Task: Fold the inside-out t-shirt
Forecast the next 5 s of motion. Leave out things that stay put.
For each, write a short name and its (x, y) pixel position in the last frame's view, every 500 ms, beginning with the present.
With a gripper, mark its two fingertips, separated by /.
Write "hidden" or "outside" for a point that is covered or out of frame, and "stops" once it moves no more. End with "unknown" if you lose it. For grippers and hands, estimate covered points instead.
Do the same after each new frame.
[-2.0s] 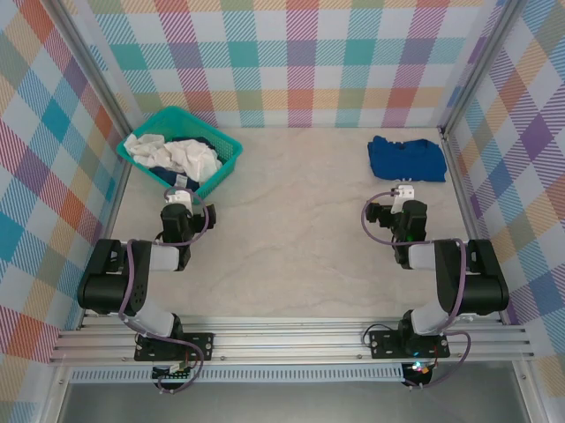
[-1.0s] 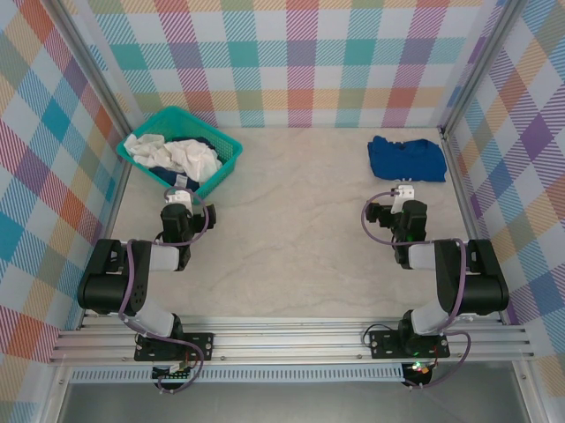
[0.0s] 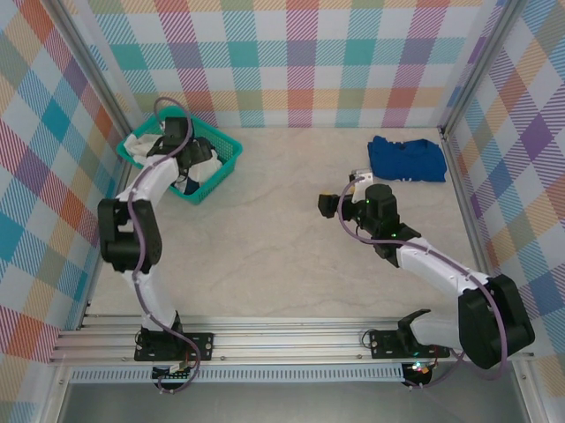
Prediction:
white t-shirt: (175, 157) (195, 148) (215, 138) (266, 178) (313, 219) (313, 219) (312, 208) (306, 167) (298, 166) (291, 169) (291, 187)
robot's left gripper: (175, 158)/(201, 150) (188, 134)/(189, 134) (183, 47)/(184, 47) (317, 131)/(326, 132) (252, 184)/(277, 186) (254, 228)/(270, 228) (263, 212)/(263, 212) (209, 124)/(209, 124) (184, 116)/(184, 116) (166, 100)/(166, 100) (146, 92)/(146, 92)
robot's right gripper: (322, 195)/(350, 190) (321, 198)/(348, 196) (326, 177)/(356, 174) (357, 187)/(390, 187) (335, 253)/(359, 255) (333, 278)/(351, 279) (340, 241)/(340, 241) (388, 128)/(388, 128) (414, 95)/(414, 95) (388, 100)/(388, 100) (421, 105)/(422, 105)

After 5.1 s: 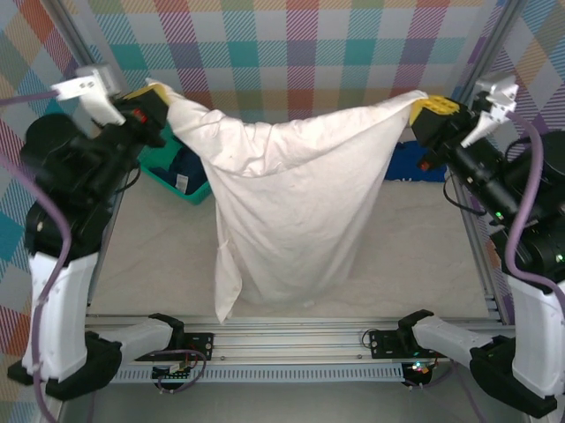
white t-shirt: (291, 190) (298, 137) (304, 161) (309, 186) (313, 207) (313, 207) (313, 207) (312, 199) (310, 191) (307, 188) (304, 186)
robot's left gripper: (158, 87)/(158, 87) (179, 29)/(179, 29) (197, 74)/(197, 74) (254, 266)/(259, 265) (247, 239)/(267, 240) (331, 262)/(343, 279) (340, 268)/(342, 272) (321, 223)/(321, 223) (314, 201)/(314, 201) (313, 180)/(313, 180) (317, 152)/(317, 152)
robot's right gripper: (416, 97)/(417, 97) (392, 34)/(392, 34) (398, 73)/(398, 73) (388, 244)/(388, 244) (378, 226)/(395, 233) (385, 204)/(404, 213) (382, 207)/(400, 217) (369, 215)/(386, 220) (314, 252)/(322, 247) (302, 217)/(307, 214) (304, 191)/(311, 187)

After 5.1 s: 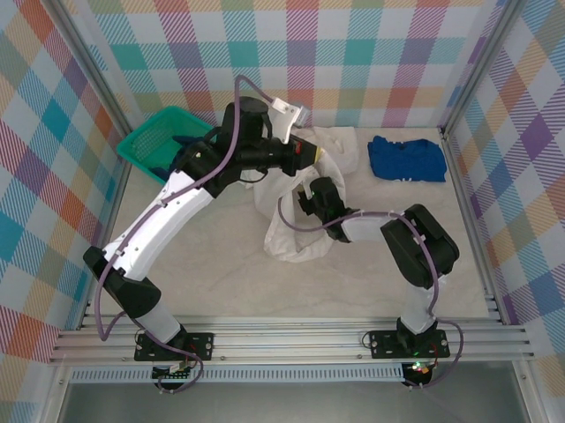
white t-shirt: (303, 185) (300, 184) (297, 184) (294, 178) (289, 169) (282, 167) (289, 171) (292, 179) (290, 195) (292, 184) (301, 177)
robot's left gripper: (318, 150)/(318, 150) (320, 129)/(320, 129) (296, 128)/(296, 129) (301, 119)/(301, 119) (293, 103)/(293, 103) (243, 84)/(243, 84) (202, 98)/(203, 98) (220, 118)/(220, 118) (208, 134)/(209, 134) (237, 146)/(237, 146) (251, 197)/(251, 197)
robot's right gripper: (305, 189)/(312, 186) (306, 176)/(316, 172) (304, 181)/(317, 177) (302, 186)/(316, 180) (293, 184)/(313, 171) (302, 191)/(302, 191) (301, 194)/(301, 194) (288, 198)/(288, 198) (294, 196)/(294, 196) (287, 151)/(287, 151) (303, 107)/(303, 107)

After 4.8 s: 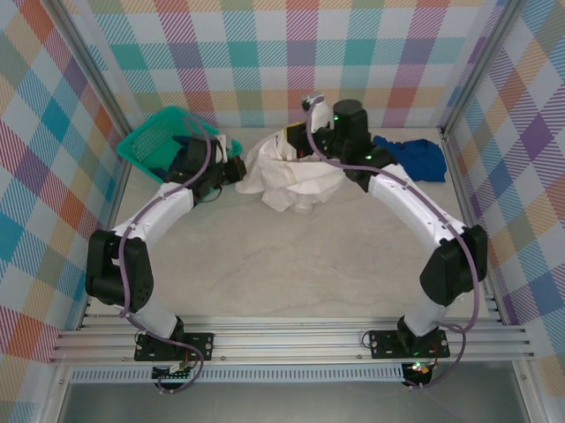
white t-shirt: (293, 173) (312, 182) (309, 185) (308, 176) (306, 167) (299, 182) (309, 205) (307, 200) (310, 221) (308, 238) (308, 239)
robot's left gripper: (244, 167)/(244, 167) (240, 200)/(251, 198) (261, 175)/(275, 168) (271, 173)/(282, 166) (267, 209)/(267, 209) (242, 203)/(257, 201) (280, 179)/(284, 180) (254, 124)/(254, 124) (280, 231)/(280, 231) (276, 238)/(287, 243) (259, 236)/(276, 238)
robot's right gripper: (287, 128)/(287, 128) (301, 114)/(301, 114) (296, 128)/(296, 128) (292, 135)/(292, 135) (298, 94)/(298, 94) (295, 116)/(295, 116) (302, 143)/(302, 143) (326, 108)/(326, 108) (334, 208)/(334, 208) (329, 276)/(332, 276) (303, 223)/(317, 220)

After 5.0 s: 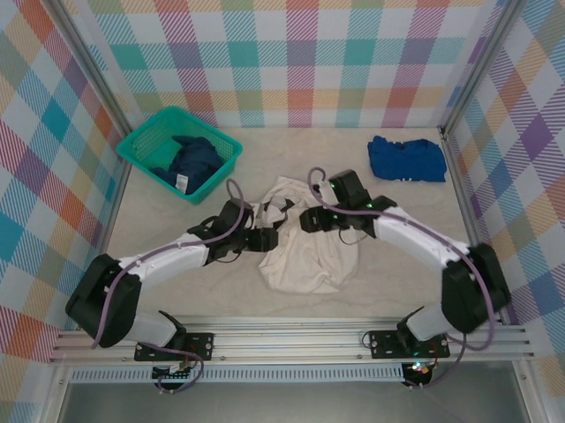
white t-shirt: (308, 239) (310, 241) (310, 240) (309, 238) (313, 222) (347, 165) (398, 170) (330, 208) (322, 214) (314, 220) (307, 225)
robot's left gripper: (258, 237)/(275, 238) (262, 264)/(272, 264) (268, 263)/(268, 263) (267, 262)/(267, 262) (267, 229)/(267, 229) (299, 128)/(300, 128) (324, 126)/(324, 126) (245, 222)/(245, 222) (236, 230)/(236, 230) (232, 230)/(232, 230) (207, 194)/(227, 187)
robot's right gripper: (302, 223)/(316, 220) (288, 214)/(295, 211) (290, 209)/(301, 202) (291, 215)/(300, 208) (322, 174)/(322, 174) (439, 68)/(439, 68) (452, 12)/(452, 12) (259, 159)/(266, 154) (279, 235)/(288, 223) (270, 244)/(270, 243) (272, 225)/(272, 225)

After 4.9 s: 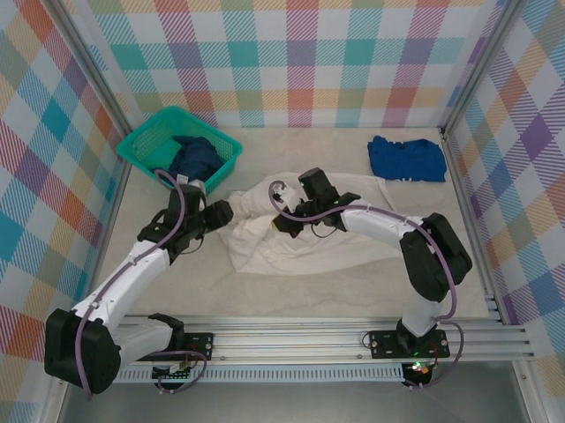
green plastic basket: (179, 153) (179, 153) (178, 153) (153, 162) (153, 164) (136, 160) stops
navy garment with white tag: (191, 164) (190, 164) (190, 164) (155, 177) (154, 179) (135, 176) stops
robot's left gripper: (210, 216)/(226, 210) (228, 154)/(249, 151) (219, 144)/(239, 145) (184, 183)/(204, 182) (181, 174)/(196, 173) (167, 165)/(175, 168) (161, 169)/(181, 170) (213, 233)/(235, 231) (243, 237)/(251, 237) (246, 238)/(246, 238) (246, 240)/(246, 240)
robot's right gripper: (273, 223)/(273, 223) (271, 227)/(271, 227) (271, 230)/(271, 230) (269, 234)/(269, 234) (267, 238)/(267, 238) (266, 236)/(266, 236) (261, 224)/(261, 224) (259, 215)/(259, 215) (259, 211)/(259, 211) (280, 208)/(288, 204) (261, 244)/(270, 237)

